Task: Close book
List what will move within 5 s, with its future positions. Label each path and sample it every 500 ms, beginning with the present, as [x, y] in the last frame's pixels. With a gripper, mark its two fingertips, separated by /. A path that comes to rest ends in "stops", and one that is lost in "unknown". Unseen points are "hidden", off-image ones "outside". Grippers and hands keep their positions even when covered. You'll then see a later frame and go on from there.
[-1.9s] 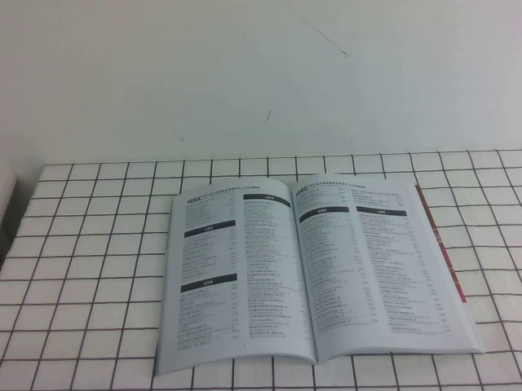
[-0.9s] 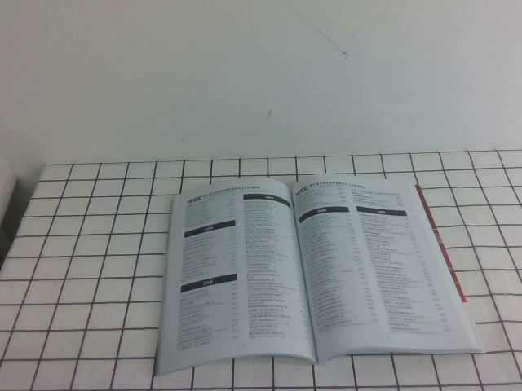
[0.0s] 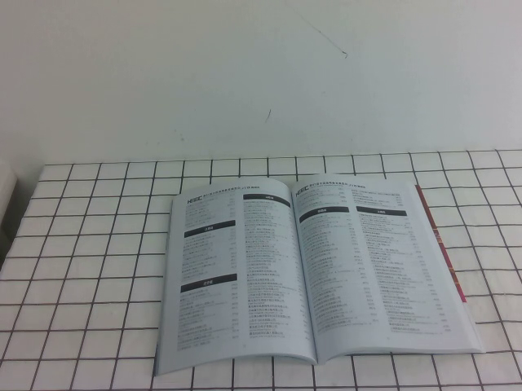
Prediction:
paperback catalogue book: [314, 272] [314, 272] [314, 272] [314, 272] [314, 272] [314, 272] [314, 272] [314, 272] [315, 272] [323, 271] [332, 269]
left gripper: outside outside outside [113, 228]/[114, 242] [134, 238]/[135, 250] [152, 251]/[154, 263] [160, 269]/[161, 280] [176, 272]/[176, 283] [192, 275]/[191, 285] [212, 278]/[210, 289] [232, 281]/[229, 293]
right gripper: outside outside outside [452, 191]/[474, 220] [417, 250]/[430, 272] [391, 291]/[400, 308] stops

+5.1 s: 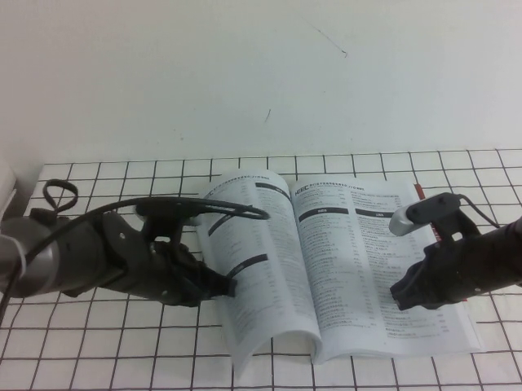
paperback catalogue book: [334, 269] [352, 261] [360, 266] [360, 271] stops
left gripper: [236, 282]/[233, 293] [256, 184]/[259, 229] [137, 152]/[138, 209] outside outside outside outside outside outside outside outside
right gripper: [391, 291]/[400, 308] [410, 220]/[418, 249] outside outside outside outside outside outside outside outside outside

